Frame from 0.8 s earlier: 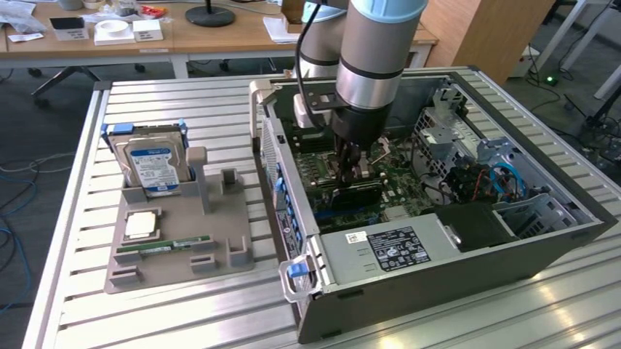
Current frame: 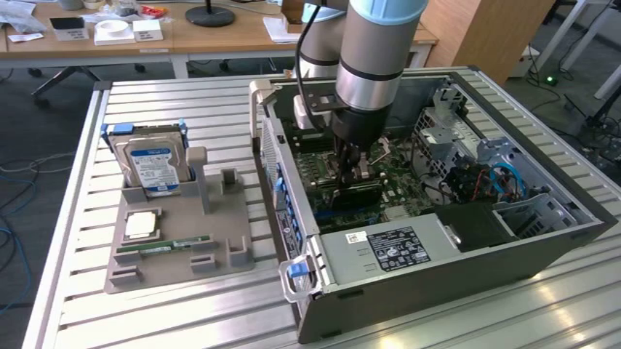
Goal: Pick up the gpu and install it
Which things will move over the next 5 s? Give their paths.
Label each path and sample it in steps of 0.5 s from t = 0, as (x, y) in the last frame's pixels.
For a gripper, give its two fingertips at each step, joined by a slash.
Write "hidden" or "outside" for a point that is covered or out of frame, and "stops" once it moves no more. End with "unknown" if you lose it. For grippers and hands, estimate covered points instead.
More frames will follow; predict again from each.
gripper: (342, 187)/(342, 187) (342, 187)/(342, 187) (342, 188)/(342, 188) (341, 188)/(341, 188) (341, 188)/(341, 188) (341, 188)/(341, 188) (341, 188)/(341, 189) (342, 186)/(342, 186) (343, 180)/(343, 181) (345, 174)/(345, 174) (347, 166)/(347, 166)

